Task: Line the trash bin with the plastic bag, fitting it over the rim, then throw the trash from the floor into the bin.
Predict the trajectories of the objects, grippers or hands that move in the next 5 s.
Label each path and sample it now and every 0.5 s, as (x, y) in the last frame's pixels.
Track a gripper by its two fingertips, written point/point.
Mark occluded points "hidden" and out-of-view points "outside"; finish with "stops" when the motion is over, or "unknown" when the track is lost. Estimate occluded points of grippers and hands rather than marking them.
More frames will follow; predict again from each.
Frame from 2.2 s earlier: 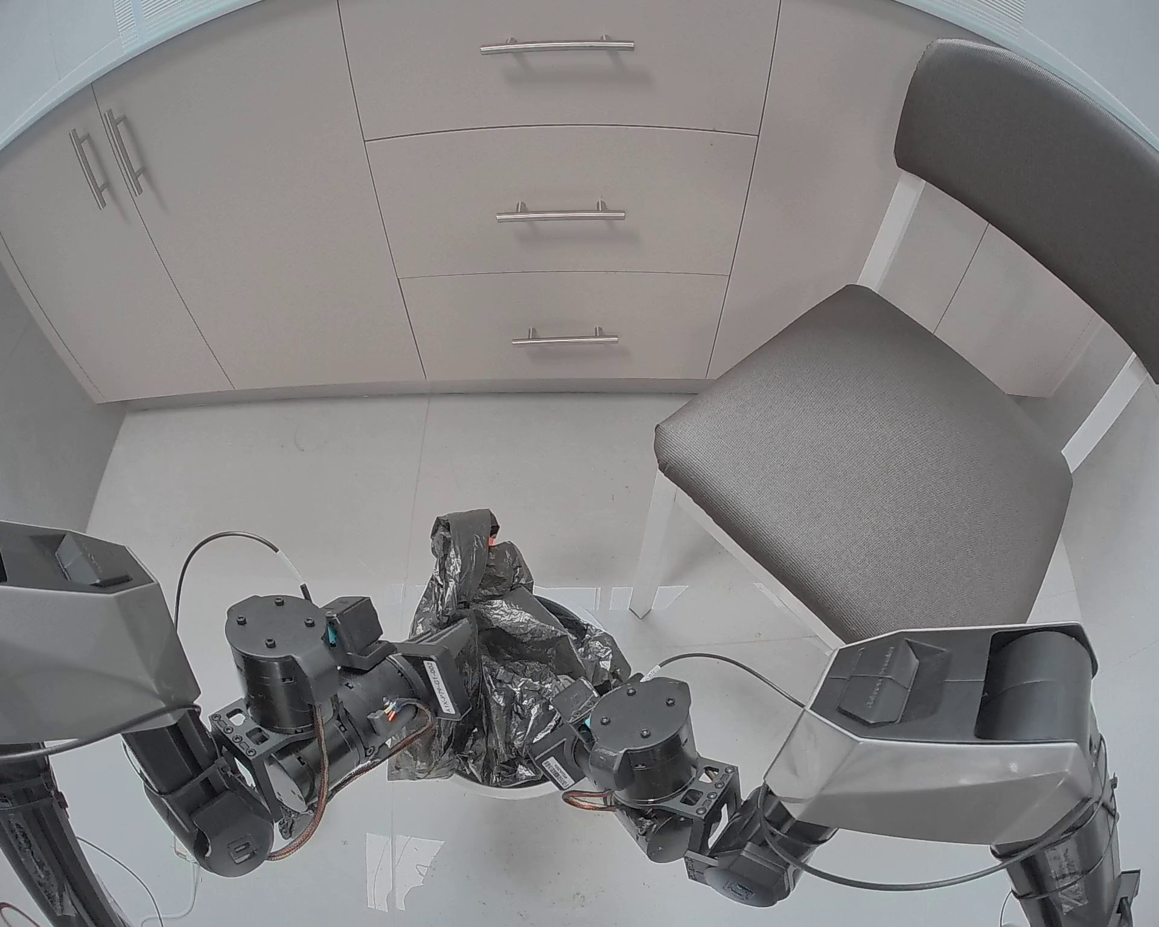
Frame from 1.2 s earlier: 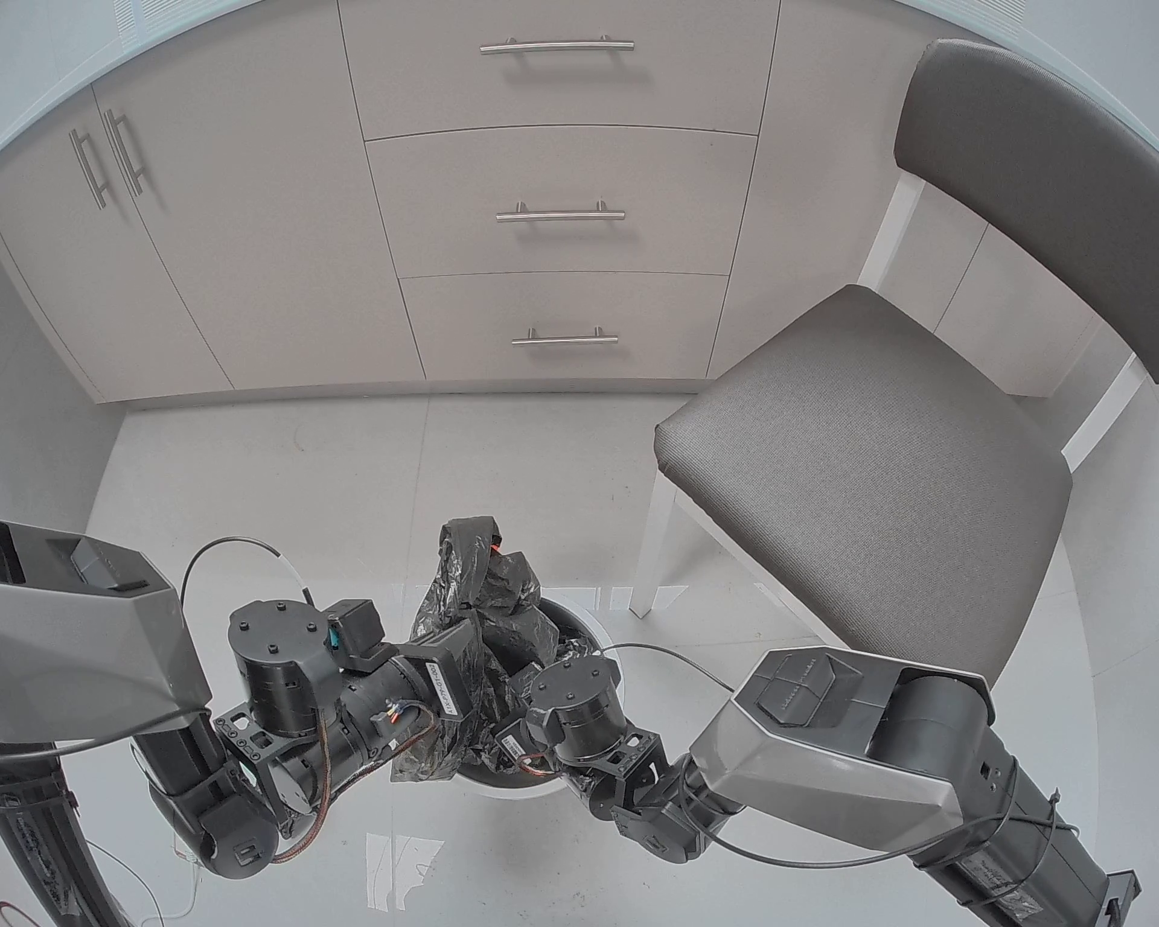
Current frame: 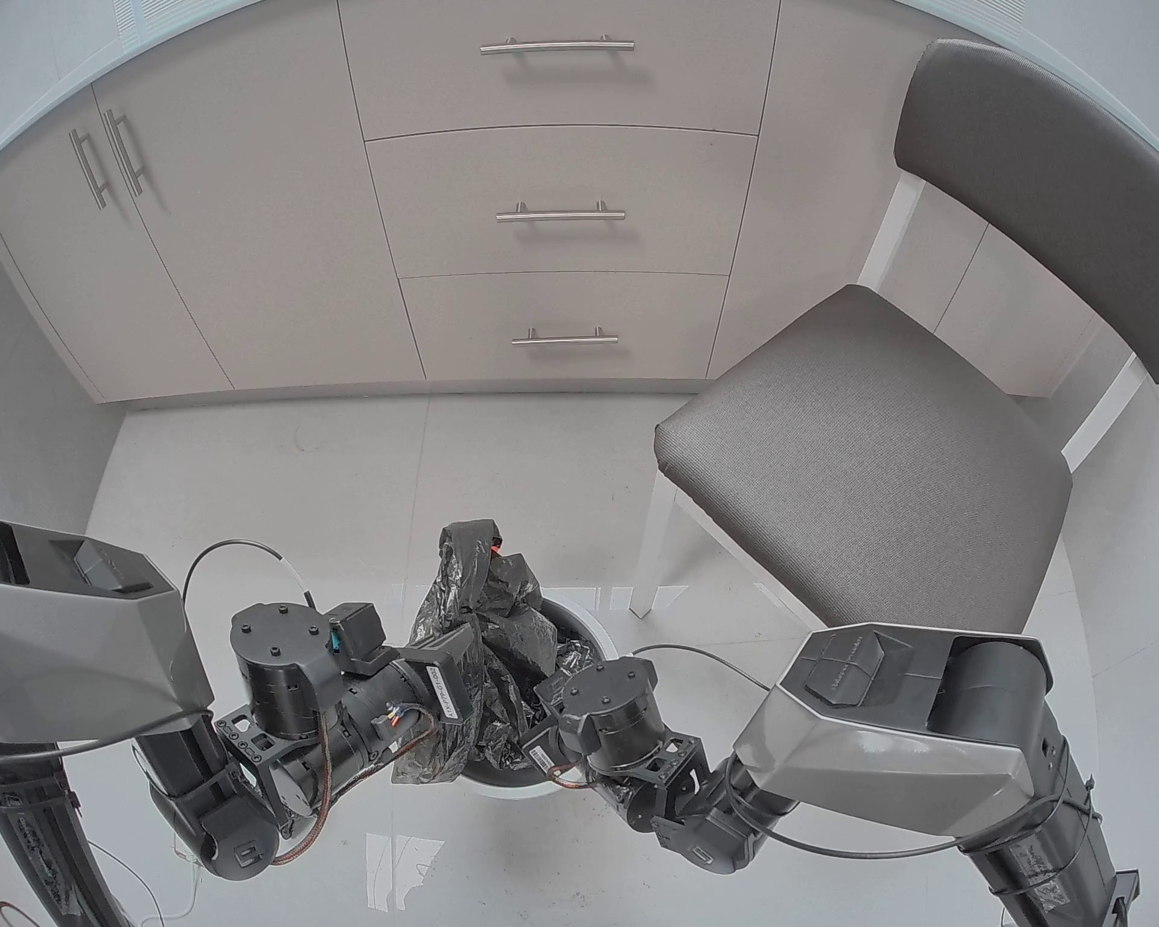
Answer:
robot's left gripper: (463, 629)/(468, 629) (464, 631)/(469, 631) (464, 635)/(469, 635) (465, 640)/(471, 640) (474, 657)/(479, 658) (472, 647)/(478, 647) (471, 641)/(476, 641) (469, 634)/(474, 634) (465, 631)/(470, 632) (469, 635)/(474, 635) (471, 639)/(477, 640)
robot's right gripper: (541, 681)/(545, 679) (533, 731)/(537, 729) (503, 718)/(506, 716) (543, 727)/(546, 725) (585, 741)/(588, 738) (548, 715)/(553, 712) (458, 754)/(547, 686) (400, 729)/(495, 665) (422, 672)/(520, 622) (480, 654)/(485, 652) (517, 646)/(522, 644)

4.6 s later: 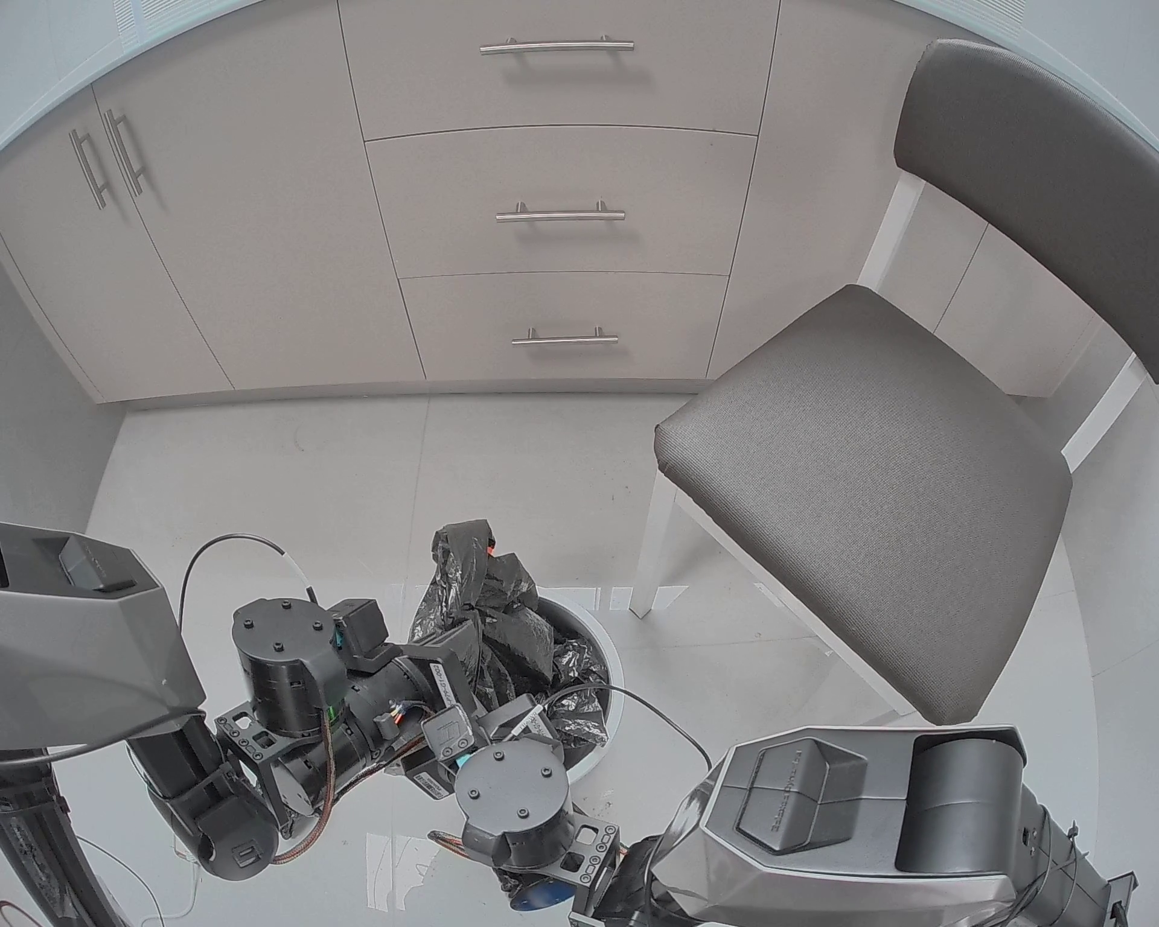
robot's right gripper: (483, 656)/(488, 654) (504, 651)/(509, 649) (503, 650)/(508, 648) (502, 649)/(507, 647) (484, 665)/(545, 639) (462, 708)/(561, 651) (432, 721)/(528, 660) (405, 681)/(501, 625) (423, 671)/(518, 618) (425, 668)/(519, 616) (470, 644)/(479, 640)

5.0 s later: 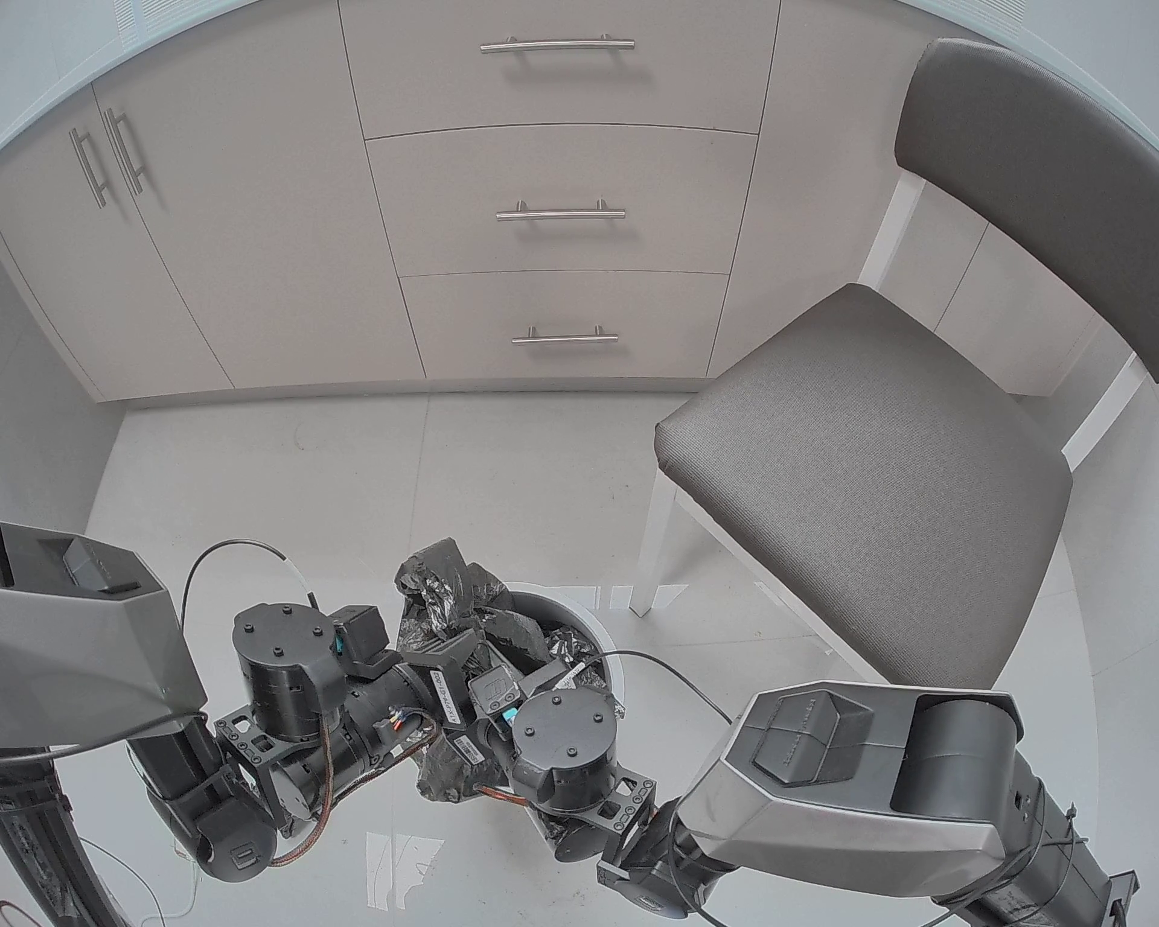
black plastic bag: (498, 674) (499, 674) (499, 675) (499, 673) (498, 668) (496, 664) (502, 661) (514, 666) (527, 686) stops
robot's left gripper: (467, 636)/(472, 636) (468, 639)/(473, 639) (439, 641)/(505, 645) (429, 640)/(520, 644) (419, 625)/(509, 626) (407, 613)/(495, 612) (393, 633)/(479, 637) (390, 647)/(473, 650) stops
robot's right gripper: (470, 644)/(479, 640) (477, 651)/(482, 648) (479, 651)/(484, 648) (494, 639)/(500, 636) (518, 624)/(523, 622) (543, 613)/(549, 611) (584, 608)/(589, 606) (619, 614)/(624, 612) (634, 669)/(638, 666) (628, 698)/(632, 695) (639, 682)/(644, 679)

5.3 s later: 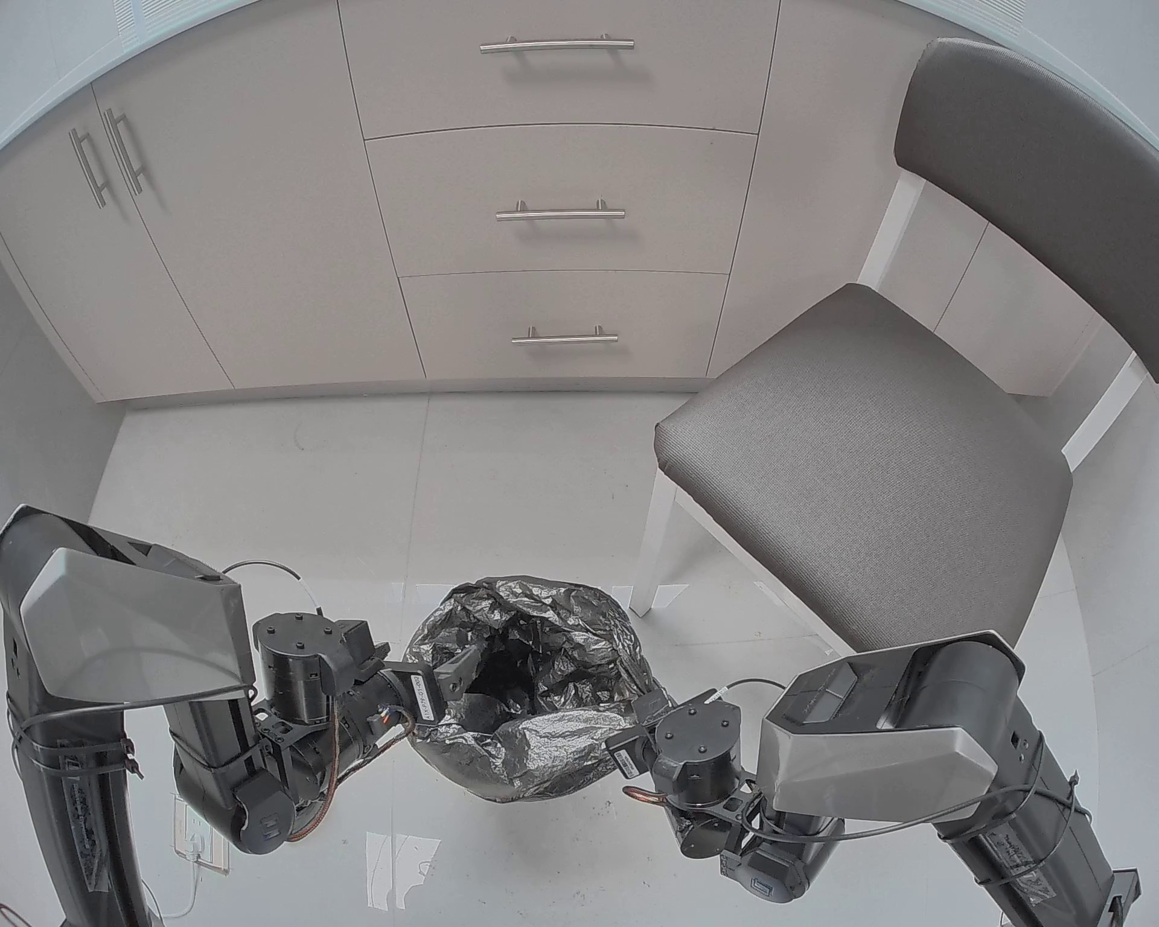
robot's left gripper: (390, 648)/(473, 652) (390, 648)/(473, 651) (390, 648)/(473, 651) (390, 647)/(473, 651) (389, 646)/(473, 650) (390, 647)/(473, 651) (387, 648)/(471, 650) (387, 649)/(471, 652) (365, 648)/(448, 656) (352, 660)/(431, 667) (353, 666)/(431, 673)
robot's right gripper: (643, 677)/(648, 675) (638, 681)/(661, 670) (598, 690)/(687, 648) (570, 627)/(669, 590) (564, 619)/(656, 584) (600, 611)/(689, 581) (620, 605)/(706, 577) (617, 611)/(705, 582) (575, 653)/(666, 615) (575, 677)/(663, 639) (594, 711)/(677, 669)

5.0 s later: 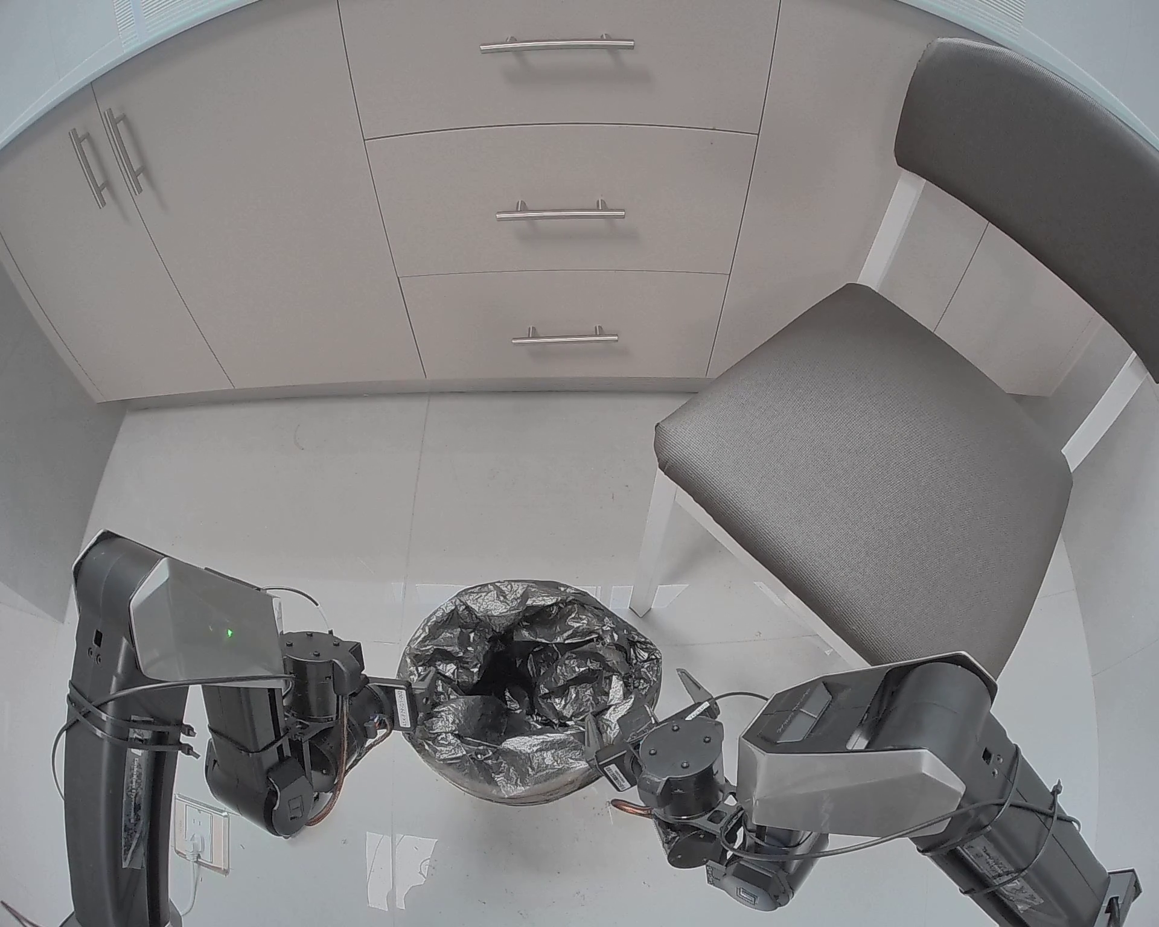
robot's right gripper: (594, 711)/(677, 669) (583, 688)/(671, 647) (558, 631)/(648, 597) (577, 625)/(663, 595) (579, 637)/(664, 605) (546, 618)/(640, 583) (544, 615)/(634, 581) (552, 604)/(639, 574) (575, 577)/(662, 554) (589, 580)/(675, 558) (596, 583)/(682, 561)

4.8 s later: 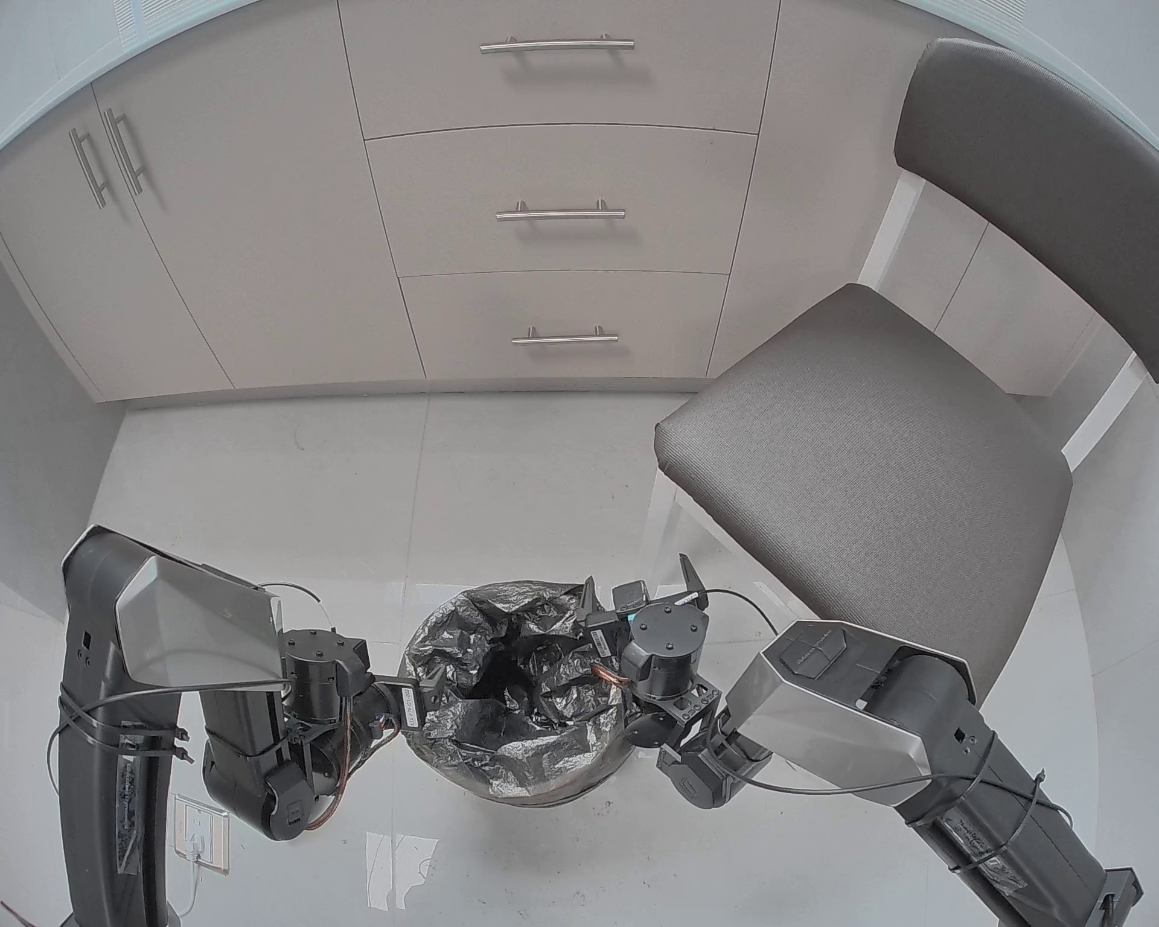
robot's left gripper: (361, 664)/(441, 671) (368, 668)/(450, 675) (339, 633)/(427, 639) (225, 564)/(306, 555) (194, 536)/(268, 522) (167, 486)/(235, 469) (169, 466)/(231, 448) (191, 463)/(250, 441) (211, 506)/(268, 485) (231, 587)/(288, 570) (246, 650)/(302, 637)
robot's right gripper: (594, 580)/(679, 559) (563, 617)/(658, 583) (540, 657)/(675, 596) (842, 334)/(963, 355) (981, 309)/(1082, 333) (1107, 271)/outside (1080, 294)/(1147, 335) (1043, 319)/(1118, 351) (1023, 334)/(1102, 362) (1000, 351)/(1083, 375) (989, 363)/(1074, 383)

